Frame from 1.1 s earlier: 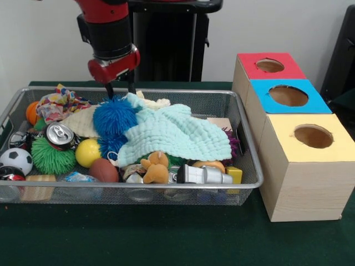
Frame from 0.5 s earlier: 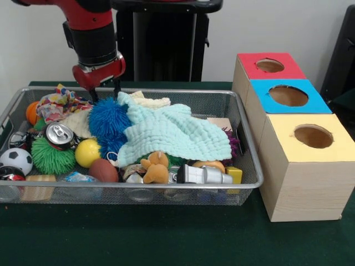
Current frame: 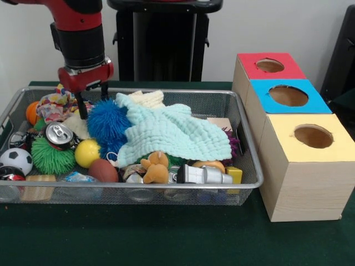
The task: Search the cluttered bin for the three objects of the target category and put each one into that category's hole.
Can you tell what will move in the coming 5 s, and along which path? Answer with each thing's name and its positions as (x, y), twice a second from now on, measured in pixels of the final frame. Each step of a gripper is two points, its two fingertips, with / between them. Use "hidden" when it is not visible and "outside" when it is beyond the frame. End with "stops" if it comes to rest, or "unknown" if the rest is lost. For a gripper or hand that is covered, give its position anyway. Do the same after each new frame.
gripper: (101, 112)/(86, 119) (91, 105)/(75, 112) (59, 66)/(40, 70) (63, 45)/(45, 48) (84, 48)/(66, 51) (109, 79)/(93, 84) (91, 98)/(73, 103) (72, 112)/(51, 117) (72, 122)/(51, 127) (76, 122)/(55, 127) (73, 123)/(51, 128)

